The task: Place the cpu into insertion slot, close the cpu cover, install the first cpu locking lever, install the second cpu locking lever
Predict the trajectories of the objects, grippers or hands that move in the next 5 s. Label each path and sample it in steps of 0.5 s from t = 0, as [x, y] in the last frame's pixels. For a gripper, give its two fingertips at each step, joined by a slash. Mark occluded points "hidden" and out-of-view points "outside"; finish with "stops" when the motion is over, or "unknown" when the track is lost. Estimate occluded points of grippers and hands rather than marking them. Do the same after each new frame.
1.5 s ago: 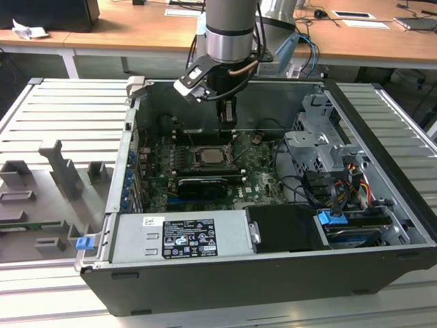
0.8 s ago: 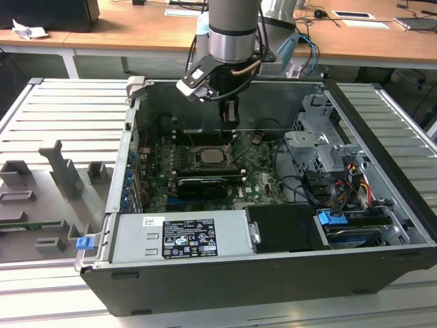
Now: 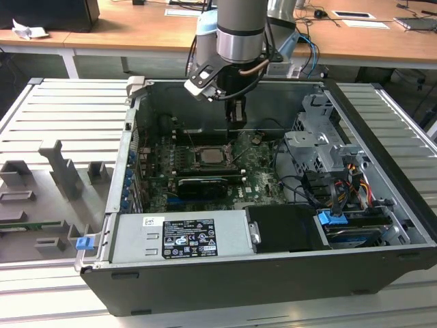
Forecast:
gripper: [231, 140]/[231, 139] [233, 140]/[233, 139] [235, 139]/[235, 139] [237, 139]/[237, 139] [239, 139]/[239, 139] [242, 139]/[242, 139] [244, 139]/[244, 139] [248, 139]/[248, 139] [251, 139]/[251, 139] [254, 139]/[254, 139] [257, 139]/[257, 139]

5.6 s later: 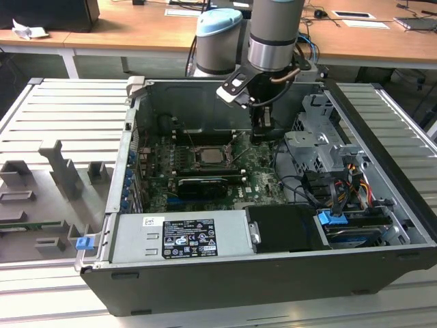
gripper: [257, 143]/[256, 143] [252, 144]/[252, 143] [251, 144]/[251, 143] [250, 144]/[250, 144] [247, 144]/[247, 144] [246, 144]/[245, 144] [244, 144]/[244, 144] stops

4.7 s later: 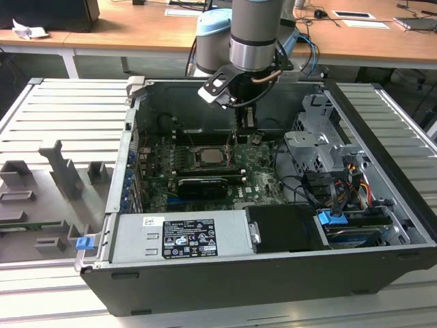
metal CPU socket cover: [230, 145] [230, 145] [229, 145] [229, 145] [228, 145] [222, 149] [212, 156] stops
gripper: [241, 144]/[241, 144] [241, 144]/[241, 144] [240, 144]/[240, 144] [239, 144]/[239, 144] [237, 144]/[237, 144] [236, 144]/[236, 144] [235, 144]/[235, 144] [234, 144]/[234, 144] [233, 144]/[232, 144] stops

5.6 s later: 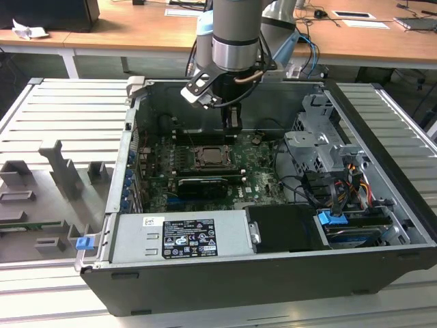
gripper: [228, 144]/[228, 144] [226, 145]/[225, 144] [222, 146]/[222, 146] [217, 149]/[217, 148] [214, 149]/[214, 149] [213, 149]/[213, 149] [213, 148]/[213, 148] [213, 146]/[213, 146] [213, 144]/[213, 144] [214, 138]/[214, 138] [214, 134]/[214, 133]

